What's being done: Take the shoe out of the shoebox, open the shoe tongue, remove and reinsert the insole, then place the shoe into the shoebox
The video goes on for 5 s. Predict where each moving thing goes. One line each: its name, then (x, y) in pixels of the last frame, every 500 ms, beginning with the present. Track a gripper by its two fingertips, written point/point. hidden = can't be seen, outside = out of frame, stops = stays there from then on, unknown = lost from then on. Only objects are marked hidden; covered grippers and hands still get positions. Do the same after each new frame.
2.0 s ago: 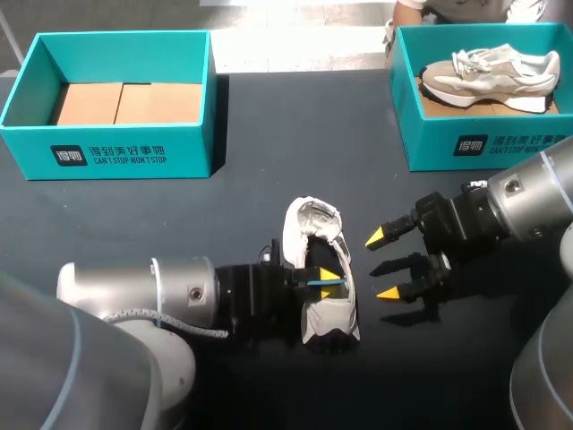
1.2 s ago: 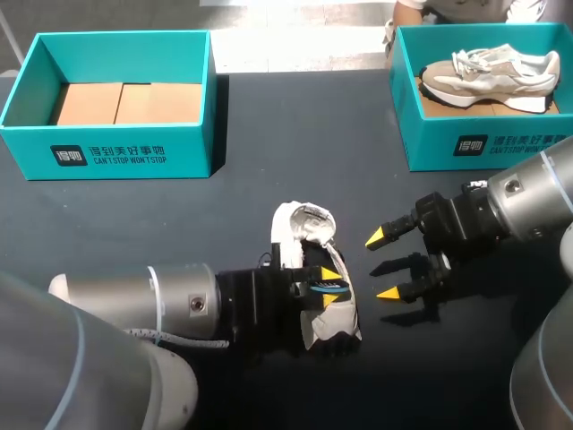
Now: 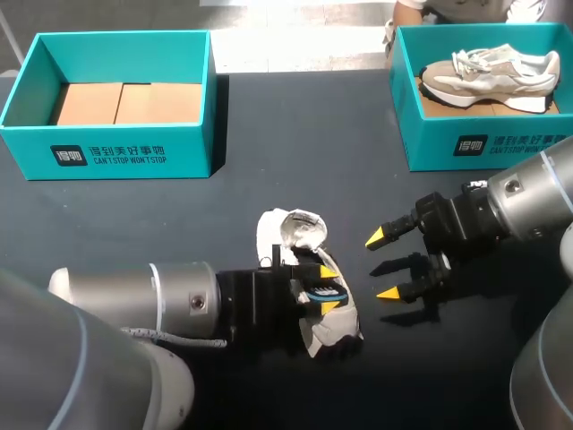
robot's left gripper: (336, 280)/(336, 302) (336, 276)/(336, 299) (337, 271)/(337, 299) (336, 265)/(333, 292) (321, 250)/(310, 282) (328, 235)/(302, 283) (321, 245)/(285, 286) (323, 252)/(304, 267) (322, 260)/(322, 260) (322, 273)/(321, 274) (323, 291)/(322, 292)

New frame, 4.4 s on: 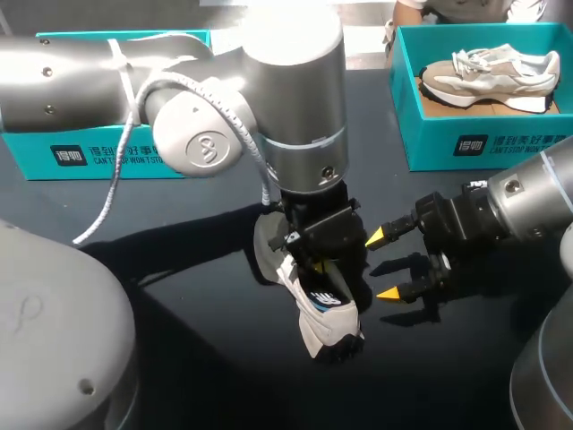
robot's left gripper: (320, 270)/(319, 270) (323, 287)/(322, 288) (329, 298)/(328, 298) (312, 298)/(311, 298) (321, 309)/(321, 309) (324, 307)/(323, 308) (328, 319)/(327, 320) (325, 310)/(325, 310) (318, 305)/(317, 306) (320, 296)/(319, 297) (306, 276)/(305, 276)

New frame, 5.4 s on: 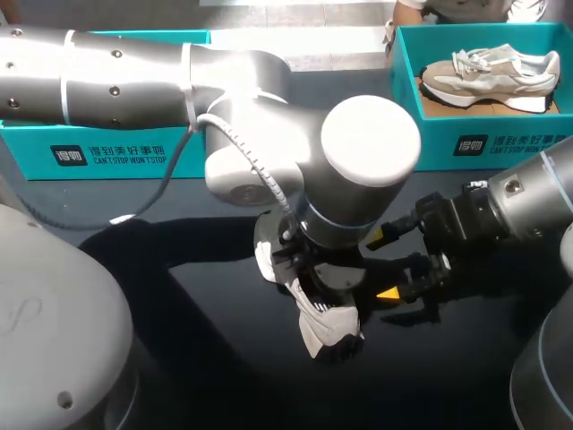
robot's left gripper: (308, 268)/(305, 269) (330, 266)/(292, 278) (332, 263)/(286, 277) (324, 252)/(277, 265) (311, 233)/(262, 245) (309, 216)/(261, 225) (304, 229)/(281, 234) (317, 243)/(295, 249) (325, 257)/(304, 264) (326, 257)/(304, 266) (319, 248)/(299, 265)

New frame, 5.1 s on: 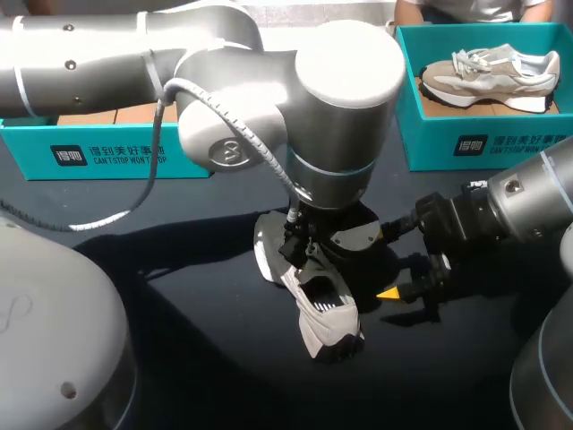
white sneaker with black logo: (309, 283) (309, 283) (309, 283) (309, 283) (309, 283) (309, 283) (309, 283) (310, 278) (314, 266) (305, 227) (280, 175)
robot's left gripper: (319, 246)/(300, 267) (322, 239)/(297, 281) (315, 253)/(314, 303) (323, 267)/(336, 316) (336, 274)/(351, 323) (333, 292)/(349, 334) (338, 307)/(354, 345) (341, 327)/(350, 346) (345, 332)/(348, 339) (326, 297)/(327, 304) (285, 246)/(285, 253)

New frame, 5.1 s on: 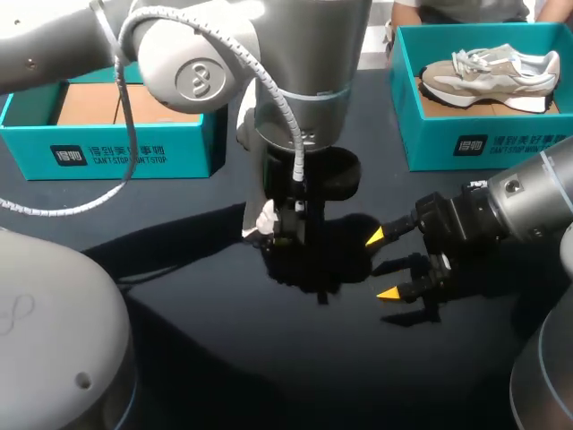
white sneaker with black logo: (274, 165) (264, 152) (238, 133) (195, 103) (179, 90) (177, 89) (174, 88) (139, 74) (97, 56) (85, 50) (72, 44)
robot's left gripper: (280, 236)/(280, 243) (272, 225)/(273, 232) (242, 202)/(241, 207) (190, 169)/(189, 174) (164, 146)/(162, 151) (163, 147)/(161, 152) (163, 147)/(161, 152) (105, 114)/(102, 118) (74, 104)/(71, 108) (38, 97)/(34, 100) (3, 75)/outside

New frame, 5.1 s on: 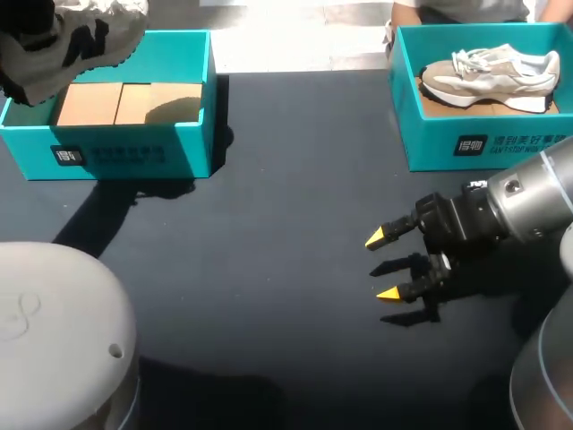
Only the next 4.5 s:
white sneaker with black logo: (70, 43) (79, 52) (81, 74) (78, 82) (93, 68) (99, 67) (101, 72) (106, 82) (111, 101) (113, 120)
robot's left gripper: (1, 73)/outside outside outside outside (4, 58)/outside (17, 45)/(9, 43) (26, 64)/(18, 62) (30, 86)/(22, 85) (38, 109)/(31, 108) (41, 129)/(34, 128)

